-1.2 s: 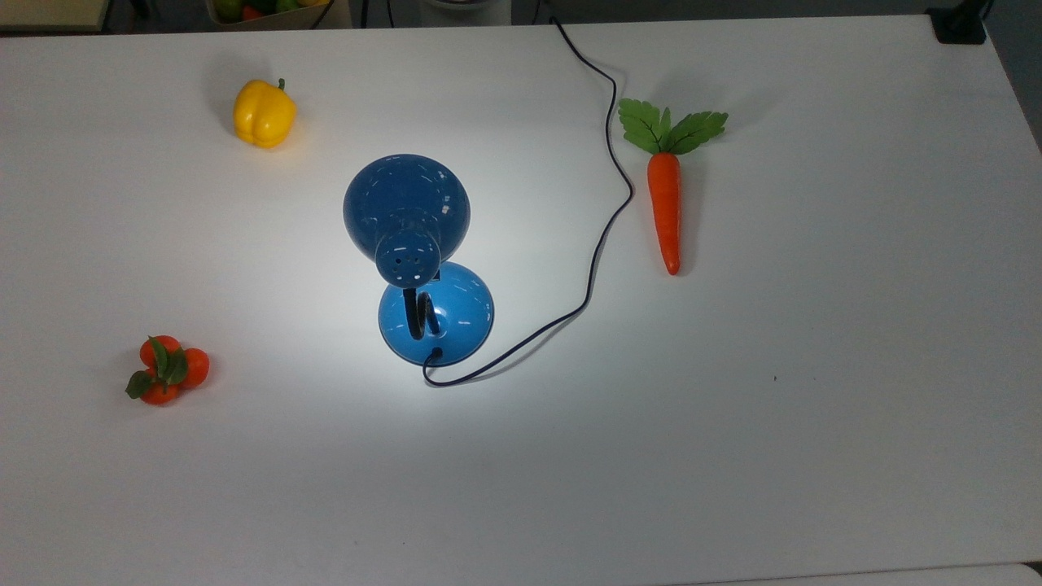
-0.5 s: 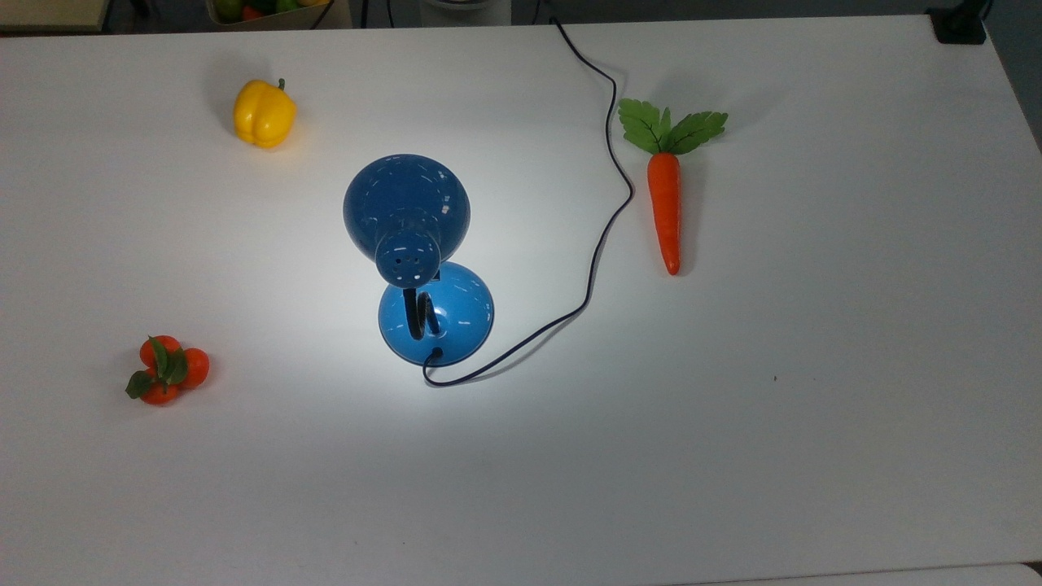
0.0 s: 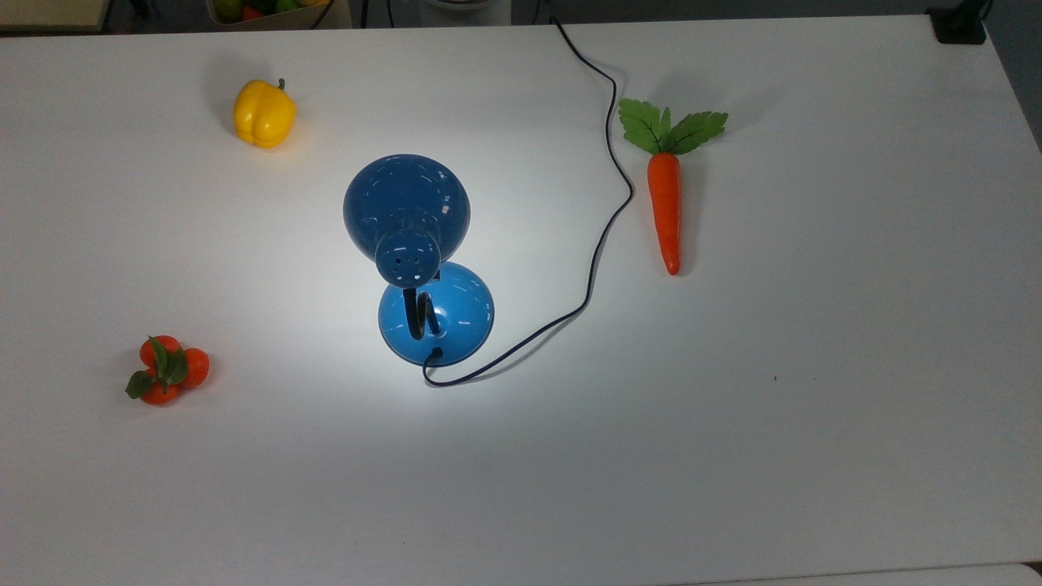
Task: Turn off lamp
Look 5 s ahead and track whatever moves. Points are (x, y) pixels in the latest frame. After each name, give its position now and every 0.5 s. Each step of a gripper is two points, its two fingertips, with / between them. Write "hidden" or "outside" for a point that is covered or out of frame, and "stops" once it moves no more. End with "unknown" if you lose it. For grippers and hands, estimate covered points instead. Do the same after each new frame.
black robot gripper: outside outside outside (376, 94)/(384, 94) (409, 181)/(416, 181) (427, 233)/(434, 233) (435, 263)/(442, 263) stops

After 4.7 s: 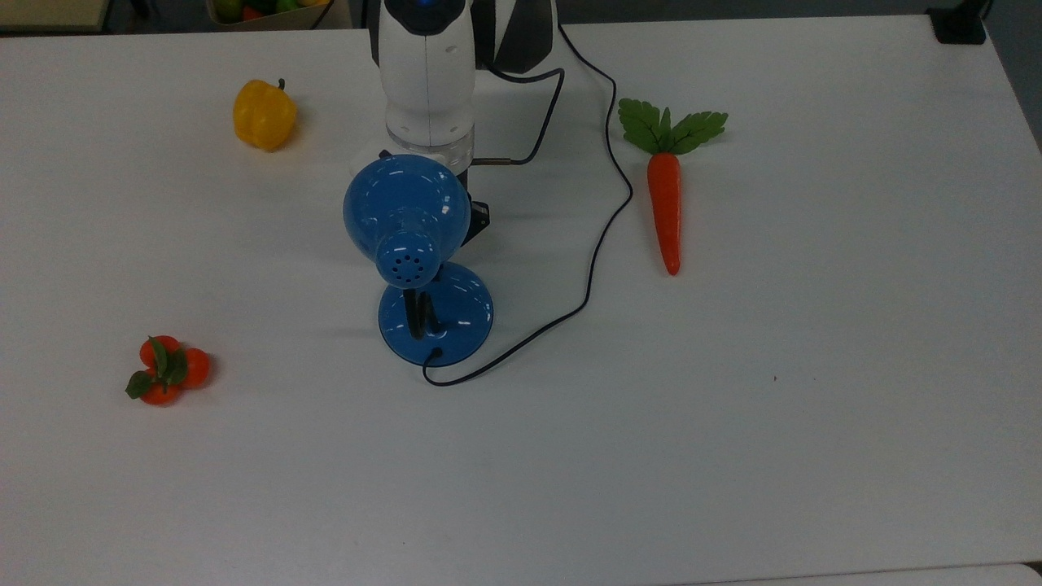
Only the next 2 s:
black robot gripper: (436, 273)/(443, 273) (433, 262)/(440, 262) (423, 178)/(429, 178) (409, 87)/(416, 87) (400, 36)/(410, 36)

